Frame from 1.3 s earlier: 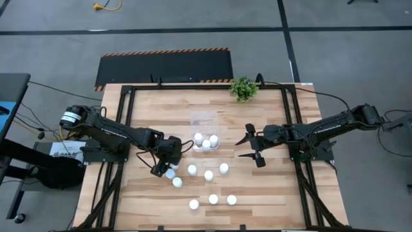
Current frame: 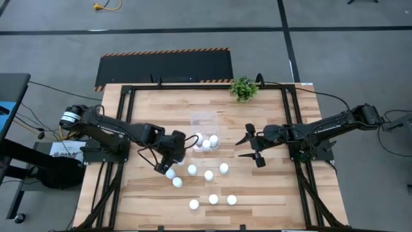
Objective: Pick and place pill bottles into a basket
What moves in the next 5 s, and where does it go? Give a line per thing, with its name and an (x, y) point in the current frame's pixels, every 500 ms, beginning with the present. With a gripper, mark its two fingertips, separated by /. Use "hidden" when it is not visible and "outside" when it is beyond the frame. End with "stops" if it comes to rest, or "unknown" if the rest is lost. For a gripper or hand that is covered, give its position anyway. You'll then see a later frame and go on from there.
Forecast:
white pill bottle: (180, 160) (186, 146) (192, 132) (197, 122) (197, 125) (198, 128) stops
robot's left gripper: (182, 155)/(178, 161) (190, 134)/(187, 141) (194, 119)/(192, 126) (198, 120)/(196, 126) (199, 122)/(197, 128) (199, 124)/(196, 130) (198, 126)/(196, 132) (197, 126)/(195, 132) (197, 120)/(194, 127) (194, 121)/(191, 128) (180, 138)/(176, 147)

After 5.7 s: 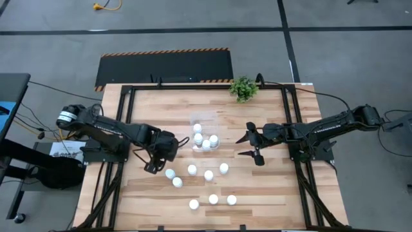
robot's left gripper: (168, 155)/(164, 163) (169, 162)/(165, 170) (169, 164)/(164, 172) (169, 164)/(164, 172) (170, 164)/(164, 172) (171, 168)/(165, 176) stops
robot's right gripper: (238, 154)/(236, 144) (238, 154)/(236, 144) (240, 158)/(236, 148) (243, 165)/(237, 156) stops

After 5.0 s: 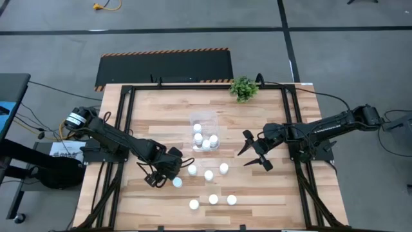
white pill bottle: hidden hidden hidden hidden hidden hidden (190, 130) (197, 128) (204, 124) stops
robot's left gripper: (174, 169)/(166, 178) (173, 170)/(167, 177) (173, 170)/(168, 176) (172, 168)/(167, 174) (175, 160)/(171, 166) (184, 139)/(180, 145) (191, 122)/(188, 129) (202, 118)/(198, 124) (207, 118)/(203, 125) stops

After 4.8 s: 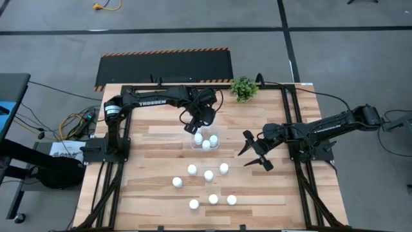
white pill bottle: (206, 123) (207, 126) (207, 129) (206, 132) stops
robot's left gripper: (207, 119)/(204, 125) (208, 120)/(204, 127) (207, 125)/(204, 130) (207, 127)/(203, 132) (207, 127)/(203, 134) (204, 127)/(199, 134) (205, 118)/(200, 126) (168, 110)/(163, 121) (141, 123)/(132, 135) (156, 135)/(148, 144) (160, 151)/(151, 159)
robot's right gripper: (244, 165)/(238, 156) (244, 165)/(238, 156) (244, 165)/(238, 156) (244, 166)/(238, 156) (244, 166)/(238, 156) (244, 166)/(238, 156) (244, 166)/(238, 156) (243, 165)/(238, 156) (242, 163)/(237, 154) (239, 158)/(236, 149) (245, 168)/(239, 159)

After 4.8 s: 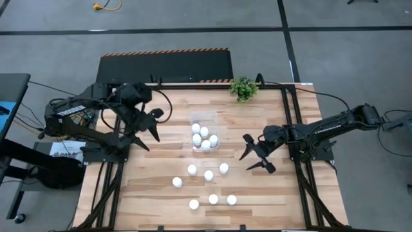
robot's left gripper: (159, 143)/(150, 151) (165, 151)/(159, 160) (168, 158)/(163, 167) (170, 165)/(165, 176) (174, 166)/(168, 178) (175, 167)/(170, 179) (180, 162)/(175, 175) (181, 169)/(175, 181) (180, 174)/(174, 185) stops

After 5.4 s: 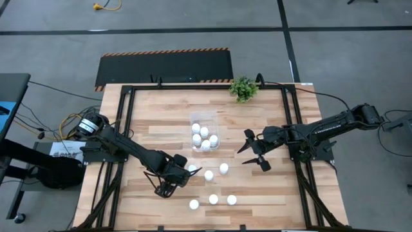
white pill bottle: hidden hidden hidden hidden hidden (200, 127) (205, 106) (205, 104) (202, 110) (199, 117) (200, 118)
robot's left gripper: (179, 176)/(174, 186) (179, 178)/(175, 185) (178, 178)/(175, 184) (180, 171)/(176, 178) (196, 143)/(193, 151) (203, 114)/(201, 122) (203, 100)/(202, 107) (202, 98)/(201, 105) (200, 106)/(199, 112) (198, 111)/(196, 118) (199, 113)/(197, 119)

